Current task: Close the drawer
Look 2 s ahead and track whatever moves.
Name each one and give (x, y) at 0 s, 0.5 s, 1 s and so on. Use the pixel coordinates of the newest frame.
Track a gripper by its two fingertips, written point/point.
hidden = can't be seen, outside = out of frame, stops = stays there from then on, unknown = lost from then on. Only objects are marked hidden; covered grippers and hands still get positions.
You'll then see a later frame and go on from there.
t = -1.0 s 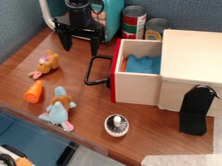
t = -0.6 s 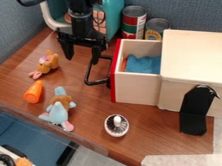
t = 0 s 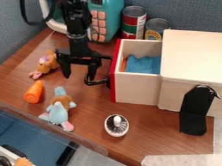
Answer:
wooden drawer with red front: (136, 72) (137, 72) (144, 72) (159, 72) (174, 73)
black robot gripper: (67, 78)/(92, 80) (83, 80)/(94, 80) (93, 78)/(100, 78) (108, 77)/(114, 77) (122, 76)/(128, 76)

